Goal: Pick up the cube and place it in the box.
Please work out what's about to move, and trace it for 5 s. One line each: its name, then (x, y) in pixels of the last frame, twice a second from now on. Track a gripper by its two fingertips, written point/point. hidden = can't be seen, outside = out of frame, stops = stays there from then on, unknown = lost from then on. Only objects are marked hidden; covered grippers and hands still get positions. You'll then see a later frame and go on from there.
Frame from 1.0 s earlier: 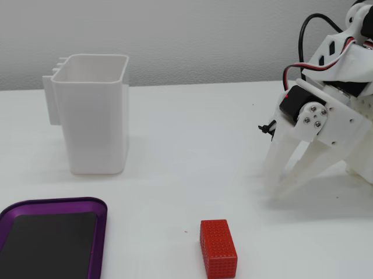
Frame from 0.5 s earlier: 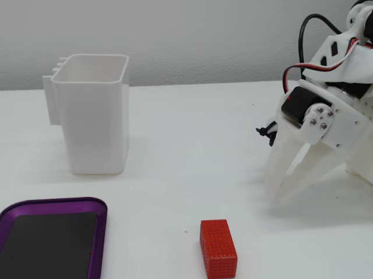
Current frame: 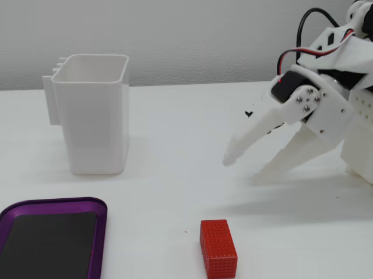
red block: (219, 249) (219, 249) (219, 249) (225, 249) (239, 224) (203, 134) (136, 180) (98, 202) (68, 217) (35, 240) (21, 251)
white robot gripper: (226, 164)/(254, 183) (195, 142)/(247, 166) (195, 205)/(251, 217) (201, 255)/(256, 256) (214, 229)/(257, 225) (175, 132)/(230, 139) (113, 176)/(156, 187) (75, 197)/(118, 209) (43, 213)/(89, 226) (39, 208)/(84, 227) (81, 163)/(123, 191)

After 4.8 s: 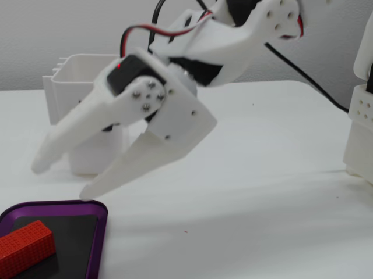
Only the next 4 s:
white robot gripper: (36, 171)/(83, 198) (148, 152)/(182, 181) (215, 145)/(242, 172) (225, 159)/(245, 176) (244, 171)/(251, 180) stops

